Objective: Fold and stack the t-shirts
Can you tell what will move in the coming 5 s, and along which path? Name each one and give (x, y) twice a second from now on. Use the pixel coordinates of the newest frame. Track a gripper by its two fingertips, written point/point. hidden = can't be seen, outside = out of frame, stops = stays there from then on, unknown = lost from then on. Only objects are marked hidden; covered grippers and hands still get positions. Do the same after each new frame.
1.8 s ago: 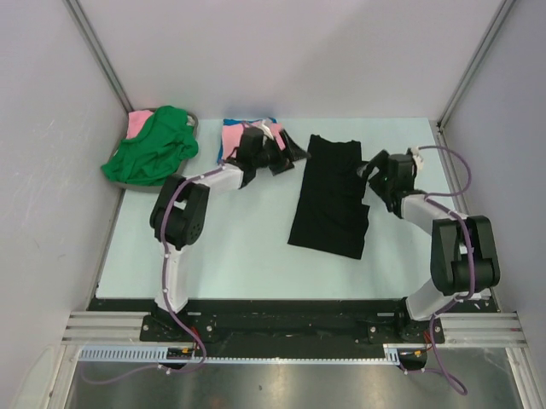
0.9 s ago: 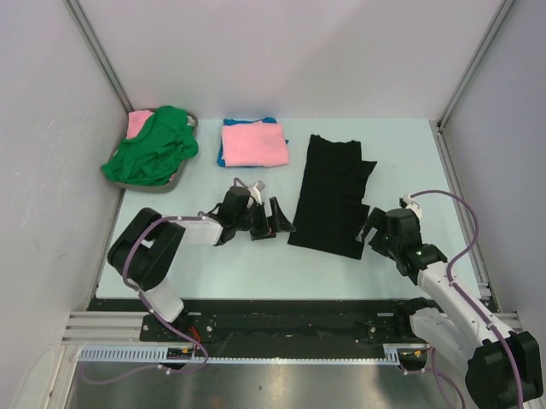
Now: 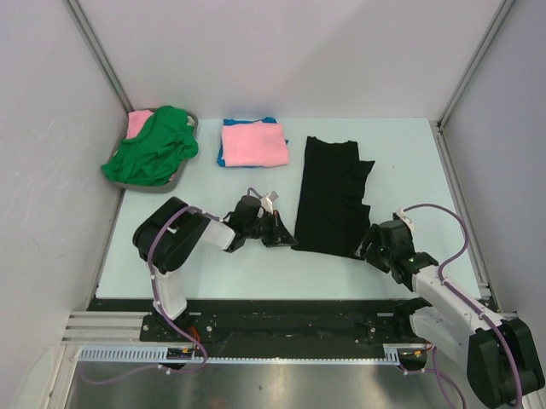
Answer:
black t-shirt: (332, 199) (326, 211) (316, 225) (312, 207) (311, 203) stops
robot's left gripper: (297, 243)/(297, 243) (300, 255)/(300, 255) (296, 289)/(296, 289) (304, 230)/(304, 230) (285, 206)/(285, 206) (281, 176)/(281, 176) (258, 185)/(275, 172) (236, 222)/(257, 212) (214, 231)/(236, 219) (216, 235)/(238, 223) (240, 242)/(256, 229)
robot's right gripper: (355, 249)/(370, 258) (361, 258)/(361, 258) (353, 266)/(353, 266) (347, 223)/(347, 223) (339, 191)/(339, 191) (333, 173)/(333, 173) (328, 154)/(350, 164) (291, 208)/(314, 186) (314, 245)/(317, 220) (311, 219)/(318, 200) (316, 221)/(316, 220)

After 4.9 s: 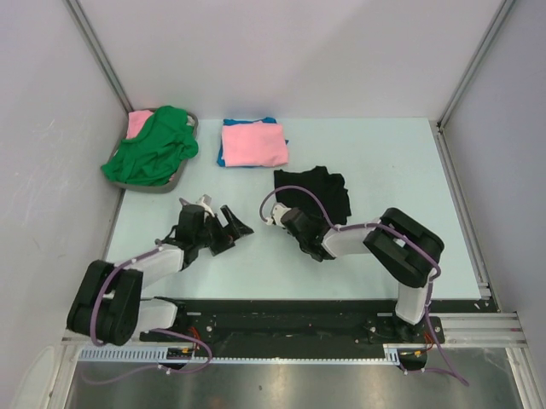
black t-shirt: (312, 198) (311, 209) (310, 218) (310, 225) (312, 233) (313, 237) (311, 223) (307, 192) (298, 160) (279, 143) (262, 138)
robot's left gripper: (234, 243)/(252, 230) (267, 247)/(278, 232) (279, 249)/(287, 233) (290, 246)/(298, 230) (294, 241)/(302, 225) (298, 236)/(305, 222) (298, 231)/(299, 230) (300, 176)/(300, 175) (305, 141)/(306, 141) (274, 125)/(274, 125) (252, 122)/(252, 122)
robot's right gripper: (316, 217)/(316, 216) (316, 236)/(316, 235) (317, 239)/(317, 238) (315, 243)/(316, 241) (316, 253)/(316, 251) (316, 259)/(316, 257) (310, 273)/(321, 247) (326, 221)/(359, 212) (324, 238)/(355, 229) (314, 241)/(343, 232) (307, 245)/(336, 235)

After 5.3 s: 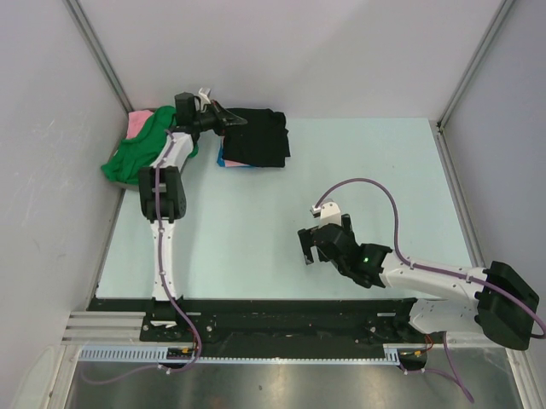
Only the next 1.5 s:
robot's left gripper: (246, 122)/(246, 122) (225, 140)/(235, 123) (204, 163)/(219, 145) (211, 187)/(233, 172)

